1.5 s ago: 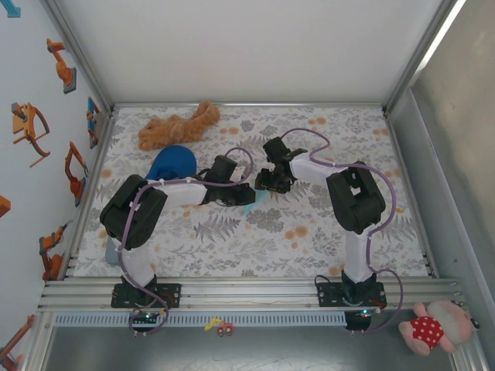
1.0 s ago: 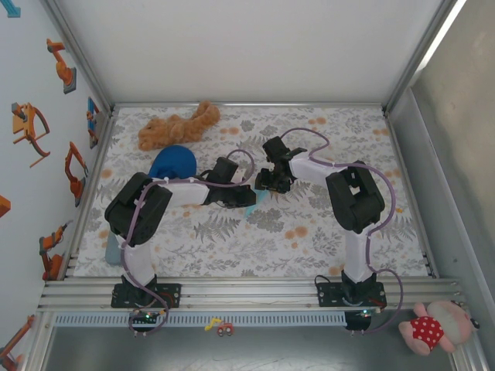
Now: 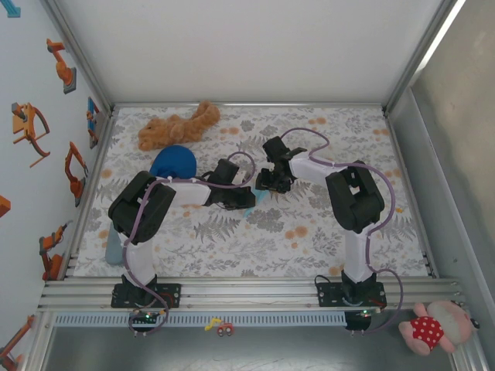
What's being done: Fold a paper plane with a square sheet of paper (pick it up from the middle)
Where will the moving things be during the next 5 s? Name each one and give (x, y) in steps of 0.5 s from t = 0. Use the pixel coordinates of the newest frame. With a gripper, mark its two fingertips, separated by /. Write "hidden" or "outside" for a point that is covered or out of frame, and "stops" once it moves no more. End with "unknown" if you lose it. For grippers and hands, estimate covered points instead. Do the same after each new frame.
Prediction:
robot's right gripper: (260, 190)/(272, 192) (265, 185)/(277, 188) (260, 181)/(264, 182) (256, 186)/(259, 186) stops

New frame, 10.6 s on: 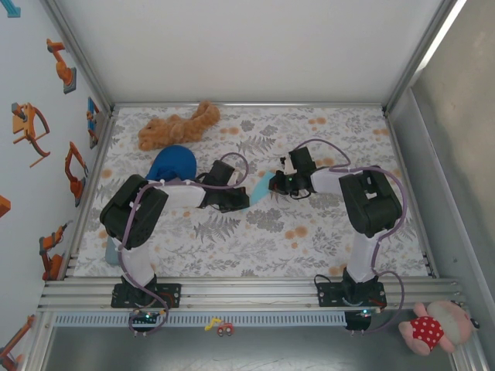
robot's left gripper: (249, 205)/(250, 205) (261, 197)/(262, 197) (260, 198)/(261, 197) (259, 198)/(260, 198) (259, 198)/(260, 198) (258, 200)/(259, 199) (247, 211)/(248, 211) (225, 212)/(231, 211) (198, 196)/(221, 193) (195, 200)/(219, 197) (196, 201)/(220, 198)
robot's right gripper: (270, 187)/(270, 187) (270, 186)/(270, 186) (272, 184)/(272, 184) (293, 172)/(293, 172) (274, 173)/(274, 174) (268, 185)/(268, 185) (268, 185)/(268, 185) (267, 180)/(269, 180) (261, 181)/(278, 184) (256, 180)/(272, 183) (263, 183)/(275, 185)

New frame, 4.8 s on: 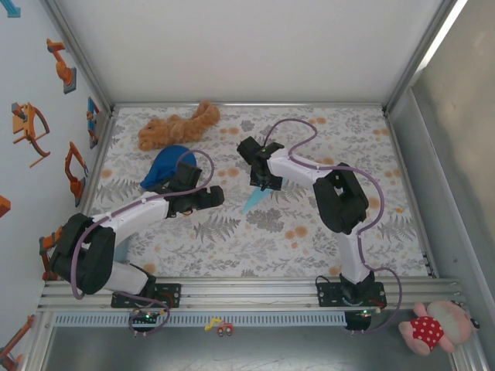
light blue folded paper: (265, 190) (270, 190) (271, 191) (263, 187) (255, 182) (246, 189) (240, 195) (244, 194) (246, 194) (246, 189) (245, 188)
robot's left gripper: (196, 201)/(219, 197) (196, 202)/(220, 198) (196, 201)/(220, 197) (197, 200)/(220, 197) (190, 197)/(213, 191) (189, 195)/(211, 186) (208, 200)/(224, 191) (225, 199)/(234, 195) (232, 195)/(237, 192) (236, 192)/(237, 192) (232, 191)/(232, 191)
robot's right gripper: (260, 182)/(274, 185) (265, 184)/(274, 186) (267, 185)/(274, 187) (273, 187)/(273, 187) (261, 177)/(261, 177) (237, 184)/(238, 184) (249, 187)/(250, 187) (255, 188)/(255, 188) (256, 187)/(256, 187) (258, 184)/(258, 184) (261, 182)/(261, 182)

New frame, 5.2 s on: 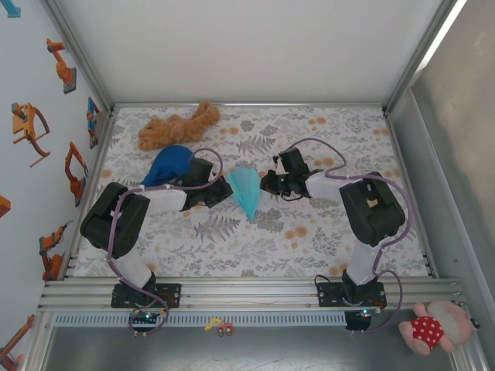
robot's right gripper: (261, 185)/(261, 186) (254, 188)/(258, 189) (253, 188)/(255, 189) (260, 184)/(261, 184) (262, 186)/(264, 187) (256, 189)/(264, 191) (246, 195)/(255, 197) (238, 200)/(249, 200) (238, 203)/(249, 202) (244, 202)/(252, 201) (245, 201)/(251, 201)

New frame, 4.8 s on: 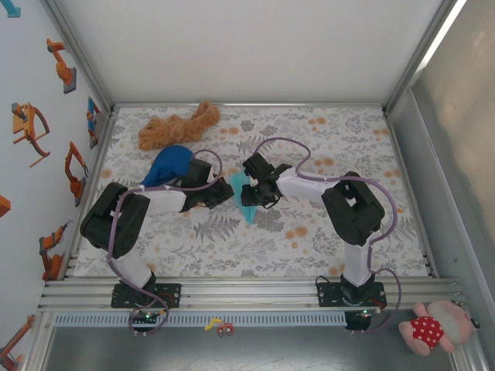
light blue folded paper: (244, 194) (246, 195) (251, 188) (267, 157) (272, 150) (275, 150) (277, 150) stops
robot's left gripper: (233, 194)/(234, 194) (228, 193)/(233, 190) (204, 192)/(219, 184) (174, 194)/(198, 183) (173, 198)/(197, 187) (173, 199)/(197, 188) (173, 198)/(197, 188) (173, 198)/(197, 188) (165, 186)/(190, 175) (135, 180)/(161, 168) (127, 183)/(155, 176)
robot's right gripper: (245, 202)/(251, 201) (246, 203)/(250, 203) (252, 198)/(252, 198) (270, 162)/(270, 162) (278, 158)/(278, 158) (277, 161)/(283, 160) (275, 160)/(284, 160) (275, 158)/(285, 157) (278, 142)/(290, 142) (322, 141)/(348, 146) (350, 178)/(373, 185)

